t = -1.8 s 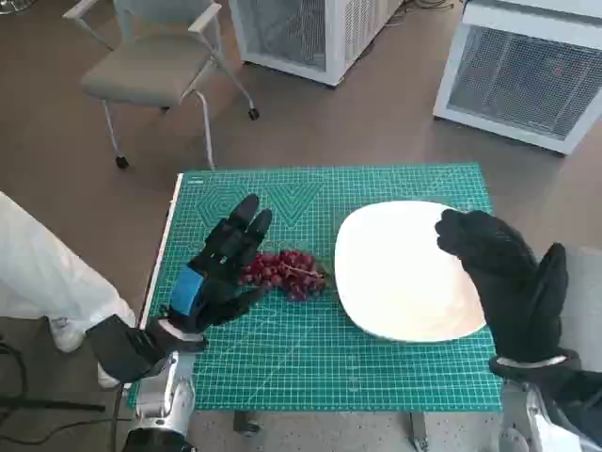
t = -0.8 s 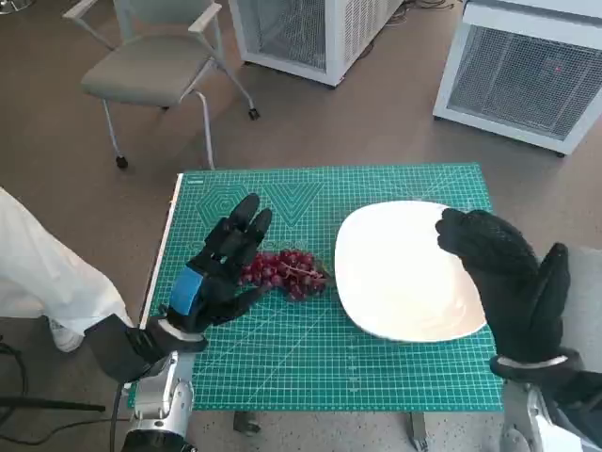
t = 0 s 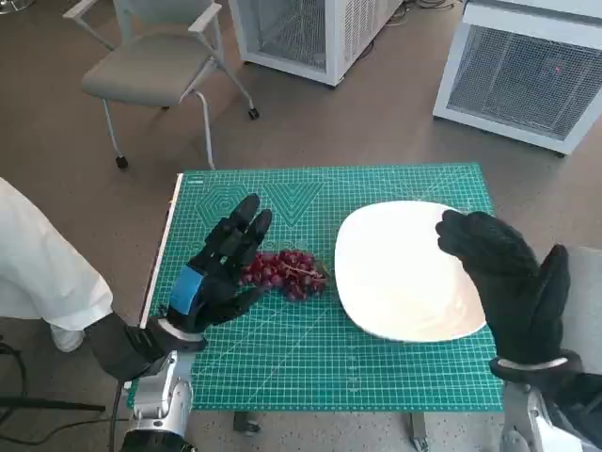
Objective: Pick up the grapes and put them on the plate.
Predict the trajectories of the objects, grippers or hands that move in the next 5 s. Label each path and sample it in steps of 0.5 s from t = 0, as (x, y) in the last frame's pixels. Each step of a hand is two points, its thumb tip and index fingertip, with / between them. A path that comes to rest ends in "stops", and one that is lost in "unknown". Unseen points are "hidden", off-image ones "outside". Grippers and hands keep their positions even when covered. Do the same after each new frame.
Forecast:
bunch of red grapes: (281, 273) (281, 273) (281, 273) (281, 273) (281, 273) (281, 273) (279, 273) (275, 273) (275, 271) (275, 270) (270, 266)
left black-gloved robot hand: (262, 291)/(268, 212) (267, 293)/(269, 213) (271, 296)/(274, 216) (277, 303)/(286, 221) (283, 310)/(299, 226) (286, 306)/(305, 229) (287, 296)/(303, 233) (287, 290)/(299, 239) (286, 286)/(301, 242) (285, 282)/(303, 246) (283, 278)/(301, 249)
right black-gloved robot hand: (560, 248)/(447, 215) (560, 249)/(447, 215) (561, 250)/(449, 216) (565, 251)/(451, 217) (569, 252)/(454, 217) (571, 253)/(456, 218) stops

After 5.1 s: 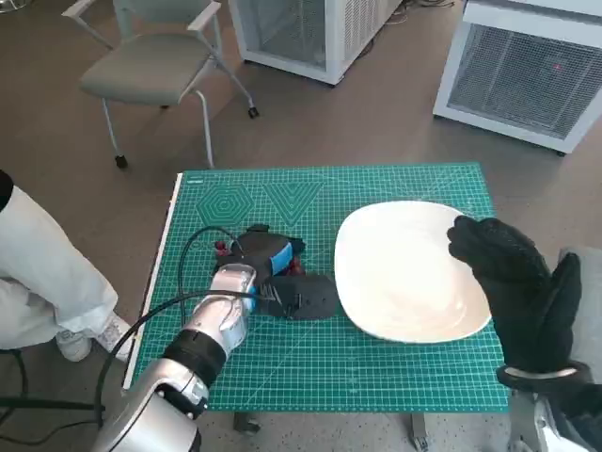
bunch of red grapes: (269, 265) (264, 259) (264, 246) (265, 225) (267, 217) (325, 211) (376, 209) (394, 214) (411, 219) (419, 236) (423, 255)
left black-gloved robot hand: (282, 277)/(300, 250) (278, 271)/(298, 244) (280, 259)/(303, 234) (279, 240)/(311, 206) (280, 231)/(318, 196) (336, 227)/(374, 193) (385, 226)/(422, 194) (403, 230)/(441, 202) (422, 234)/(461, 209) (422, 233)/(461, 195) (419, 230)/(456, 174)
right black-gloved robot hand: (572, 256)/(458, 220) (567, 252)/(454, 218) (569, 250)/(455, 215) (571, 248)/(456, 212) (571, 248)/(456, 213) (575, 248)/(459, 213) (582, 252)/(466, 213) (591, 259)/(476, 215) (600, 266)/(485, 218) stops

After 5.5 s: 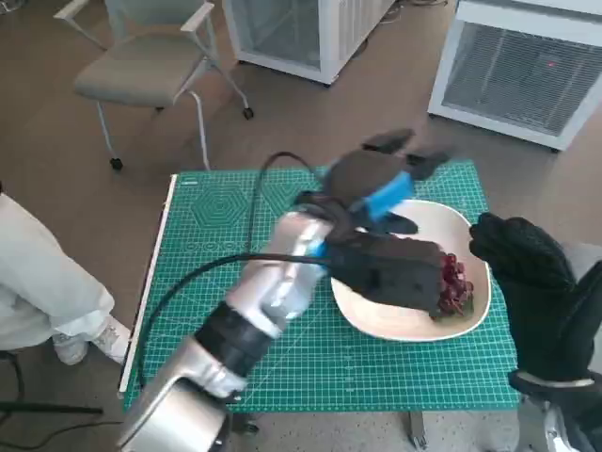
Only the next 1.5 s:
left black-gloved robot hand: (416, 228)/(451, 153) (361, 227)/(369, 137) (302, 244)/(304, 178) (284, 258)/(293, 193)
right black-gloved robot hand: (600, 263)/(483, 218) (600, 259)/(482, 216) (598, 256)/(477, 213) (594, 251)/(474, 210)

